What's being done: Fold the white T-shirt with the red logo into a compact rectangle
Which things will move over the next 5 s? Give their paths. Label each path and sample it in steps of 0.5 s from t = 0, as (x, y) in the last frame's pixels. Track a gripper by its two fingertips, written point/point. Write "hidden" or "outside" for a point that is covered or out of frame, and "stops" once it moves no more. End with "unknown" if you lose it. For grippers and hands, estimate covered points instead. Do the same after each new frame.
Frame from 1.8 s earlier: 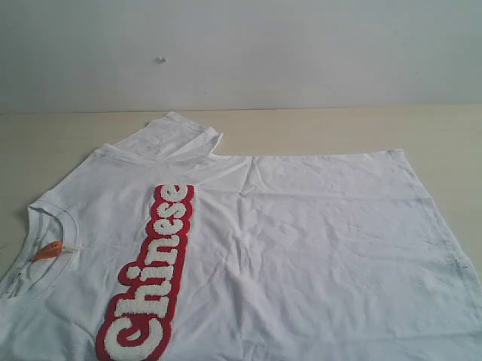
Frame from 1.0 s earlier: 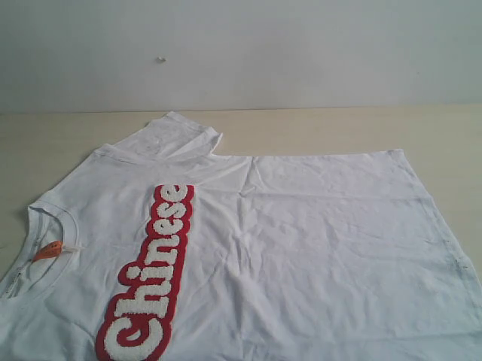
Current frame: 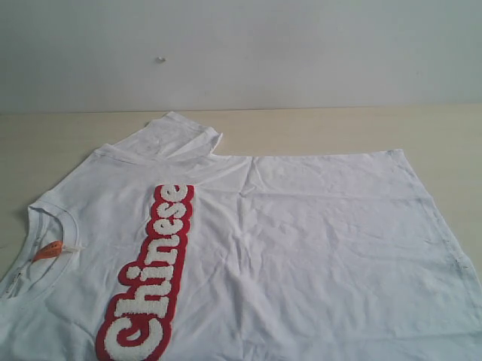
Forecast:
robot's left gripper: outside outside outside outside outside outside (3, 257)/(4, 357) outside outside (55, 207)/(16, 276) (53, 206)/(40, 237)
robot's right gripper: outside outside outside outside outside outside/(478, 206) outside/(470, 194) (480, 344)/(445, 221) (443, 314)/(402, 207) (418, 300)/(379, 214) (443, 281)/(416, 203)

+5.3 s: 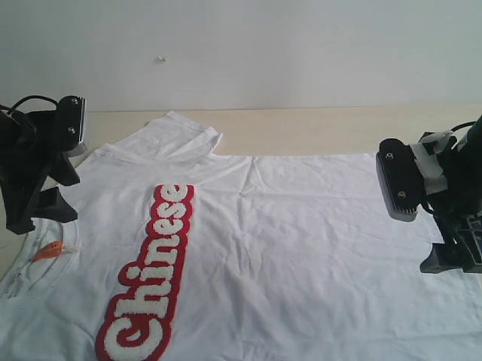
white T-shirt with red logo: (241, 257) (241, 257) (241, 257) (241, 257) (241, 257) (241, 257) (241, 257) (241, 257) (240, 257) (236, 256) (223, 238)
robot's left gripper: (76, 187)/(72, 221) (80, 171)/(78, 232) (66, 195)/(48, 258) (48, 215)/(21, 277) (51, 215)/(21, 276) (73, 236)/(37, 296) (74, 237)/(37, 296) (75, 237)/(39, 296) (69, 243)/(46, 284) (60, 254)/(58, 258) (39, 182)/(37, 186)
robot's right gripper: (426, 271)/(405, 198) (421, 267)/(403, 195) (411, 274)/(397, 205) (417, 289)/(397, 220) (422, 287)/(398, 218) (419, 282)/(396, 214) (432, 286)/(406, 218) (430, 312)/(404, 246) (428, 311)/(411, 260) (409, 264)/(408, 261) (418, 188)/(418, 185)

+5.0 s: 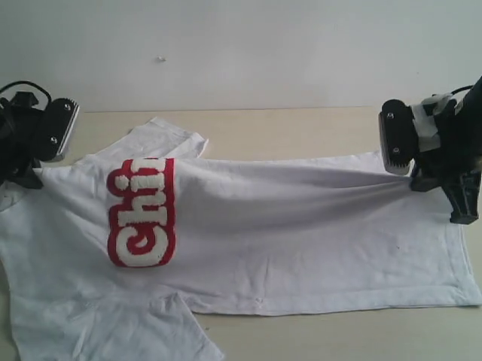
white T-shirt with red logo: (223, 238) (220, 193) (218, 162) (215, 184) (212, 206) (213, 238) (216, 247) (203, 242) (197, 246) (185, 243) (188, 247)
robot's left gripper: (39, 182)/(37, 186) outside outside outside outside outside outside (29, 179)/(30, 182) (50, 181)/(51, 184) (29, 174)/(31, 177) (23, 173)/(47, 194)
robot's right gripper: (418, 188)/(418, 185) (455, 126)/(455, 123) outside outside outside outside (442, 163)/(442, 160) (394, 172)/(396, 164) (384, 197)/(394, 160) (381, 191)/(389, 170) (369, 234)/(369, 234)

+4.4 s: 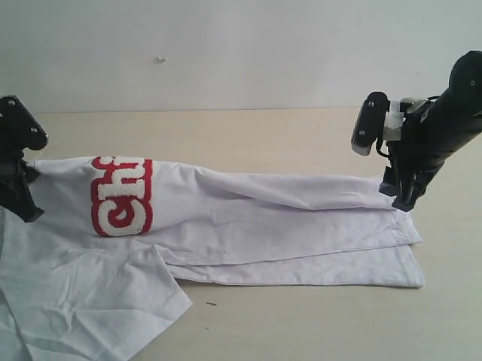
white T-shirt with red logo: (185, 242) (188, 246) (191, 250) (193, 252) (194, 251) stops
robot's left gripper: (34, 174)/(36, 177) (26, 179)/(41, 192) (13, 145)/(42, 165) outside/(21, 165) (32, 200)/(50, 210) (40, 207)/(47, 211) (39, 204)/(46, 209) (15, 234)/(26, 274) (25, 324)/outside (46, 325)/outside outside
robot's right gripper: (384, 194)/(393, 162) (370, 216)/(370, 216) (378, 262)/(378, 262) (392, 273)/(392, 273) (377, 247)/(377, 247) (369, 209)/(369, 208) (367, 183)/(368, 183) (370, 191)/(371, 191) (360, 202)/(360, 201) (346, 205)/(346, 204) (346, 204)/(346, 204)

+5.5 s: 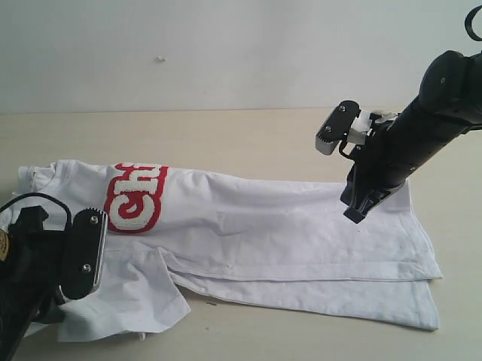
white T-shirt with red logo: (209, 244) (224, 236) (227, 234) (227, 234) (227, 234) (227, 234) (226, 232) (226, 232) (212, 241) (207, 244) (207, 244)
robot's left gripper: (58, 317)/(57, 322) (83, 206)/(83, 210) (105, 165)/(116, 183) (98, 150)/(110, 170) (129, 220)/(129, 221) (157, 207)/(158, 208) (119, 169)/(120, 169) (69, 221)/(72, 226) (22, 277)/(24, 283) (1, 169)/(31, 179) outside
robot's right gripper: (345, 202)/(345, 202) (345, 204)/(346, 204) (346, 205)/(346, 205) (345, 205)/(345, 205) (345, 207)/(345, 207) (345, 207)/(345, 207) (345, 207)/(345, 207) (344, 207)/(344, 206) (344, 215)/(344, 215) (342, 218)/(342, 218) (338, 221)/(338, 221)

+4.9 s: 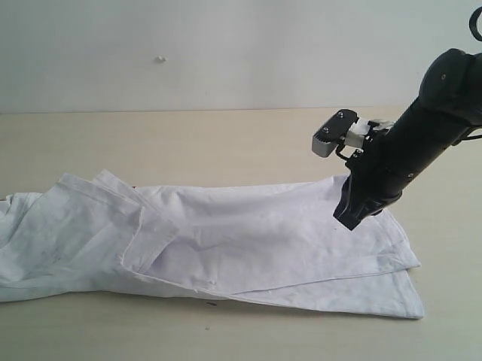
white T-shirt with red logo: (207, 244) (207, 244) (213, 244) (192, 239) (210, 235) (245, 247) (259, 256) (261, 257) (254, 258) (227, 261) (218, 260)
robot's left gripper: outside outside (2, 273)/(24, 253) outside (87, 135)/(90, 130) (244, 207)/(250, 205) (288, 221)/(341, 213) (185, 250)/(227, 280) (167, 271)/(206, 306) (126, 270)/(165, 294) (129, 226)/(169, 247)
robot's right gripper: (339, 219)/(339, 219) (338, 221)/(338, 221) (338, 222)/(338, 222) (338, 222)/(338, 222) (335, 219)/(335, 219) (342, 209)/(342, 209) (350, 208)/(350, 208) (332, 207)/(332, 207) (321, 245)/(322, 245) (329, 235)/(330, 235) (332, 203)/(332, 203)

